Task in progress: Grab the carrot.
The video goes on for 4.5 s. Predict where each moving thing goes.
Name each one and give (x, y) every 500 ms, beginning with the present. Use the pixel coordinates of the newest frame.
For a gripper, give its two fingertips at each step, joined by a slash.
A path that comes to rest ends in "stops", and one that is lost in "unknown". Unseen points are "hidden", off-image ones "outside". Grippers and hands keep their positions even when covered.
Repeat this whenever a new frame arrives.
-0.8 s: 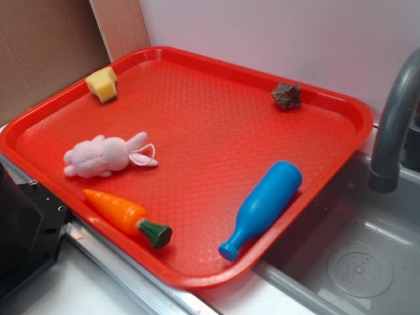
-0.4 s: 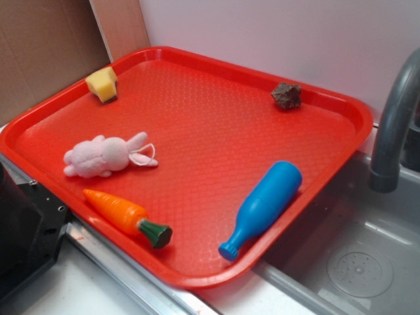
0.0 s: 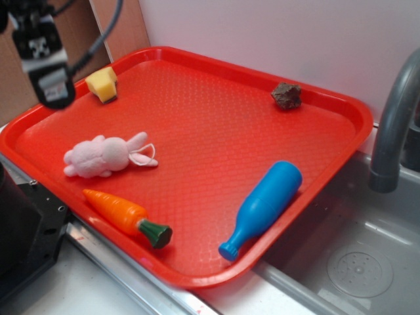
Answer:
orange toy carrot: (127, 217) (127, 217) (127, 217) (127, 217) (132, 210) (145, 194) (157, 179) (165, 178) (172, 177) (115, 123)
robot's right gripper: (62, 67)/(75, 95) (90, 120)/(76, 160) (97, 133)/(76, 175) (128, 174)/(94, 219) (153, 195)/(122, 237) (154, 198)/(127, 239) (152, 159)/(131, 193) (163, 164)/(140, 197) (182, 181)/(173, 205) (124, 137)/(116, 158)

